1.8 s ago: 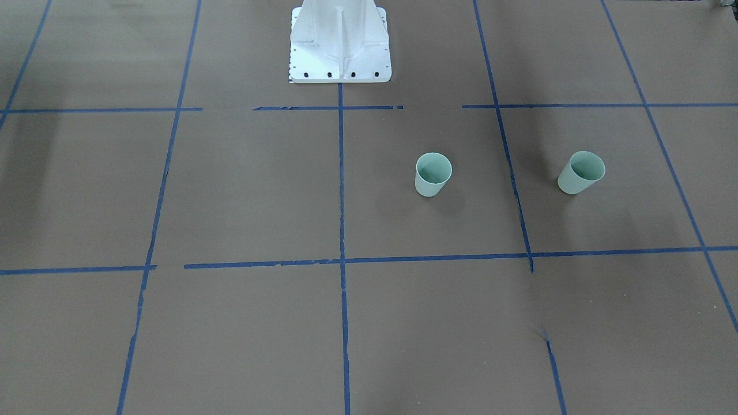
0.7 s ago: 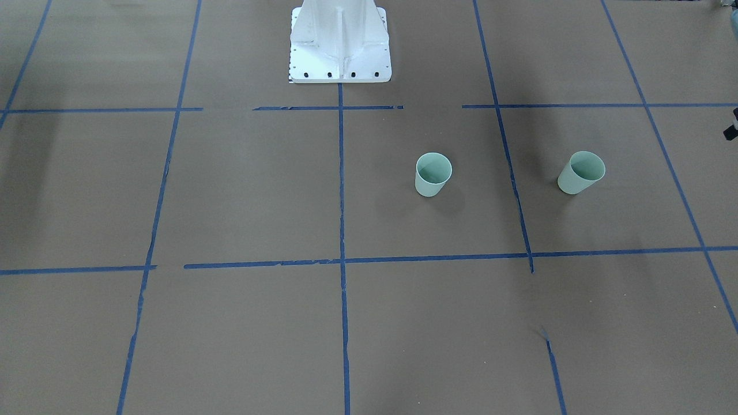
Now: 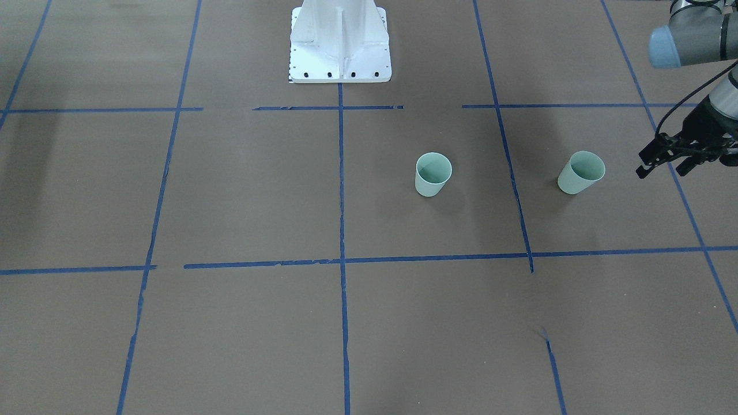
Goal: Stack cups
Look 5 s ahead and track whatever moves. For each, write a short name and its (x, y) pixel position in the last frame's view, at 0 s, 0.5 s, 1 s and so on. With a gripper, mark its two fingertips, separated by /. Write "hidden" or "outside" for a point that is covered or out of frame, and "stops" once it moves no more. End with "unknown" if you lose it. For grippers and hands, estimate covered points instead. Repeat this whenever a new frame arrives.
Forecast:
mint green cup: (581, 173) (581, 173) (581, 173) (581, 173) (577, 170) (568, 164) (538, 159) (486, 153) (465, 152) (449, 151) (439, 152)
robot's left gripper: (675, 175)/(638, 176) (628, 179)/(592, 181) (626, 174)/(591, 176) (619, 170)/(585, 172) (589, 167)/(583, 167) (581, 162)/(580, 162) (567, 158)/(566, 158) (507, 146)/(506, 147) (459, 144)/(458, 145) stops

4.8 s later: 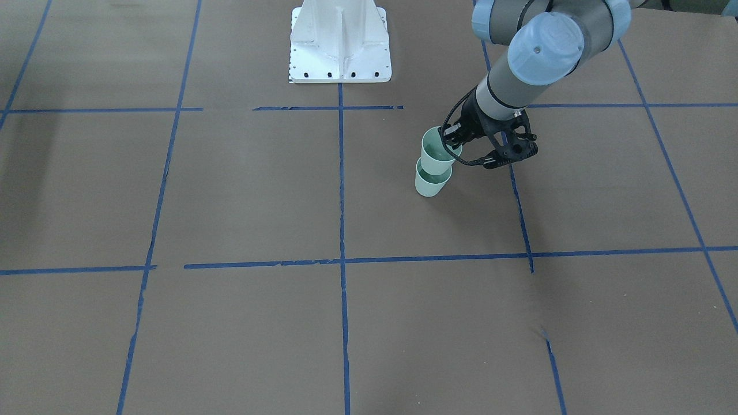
mint green cup: (439, 151) (439, 153) (439, 157) (435, 169) stops
robot's left gripper: (454, 146)/(453, 146) (452, 147)/(451, 148) (453, 151)/(452, 151) (462, 152)/(444, 156) (484, 145)/(445, 154) (576, 159)/(535, 162) (732, 152)/(686, 147) outside outside stops

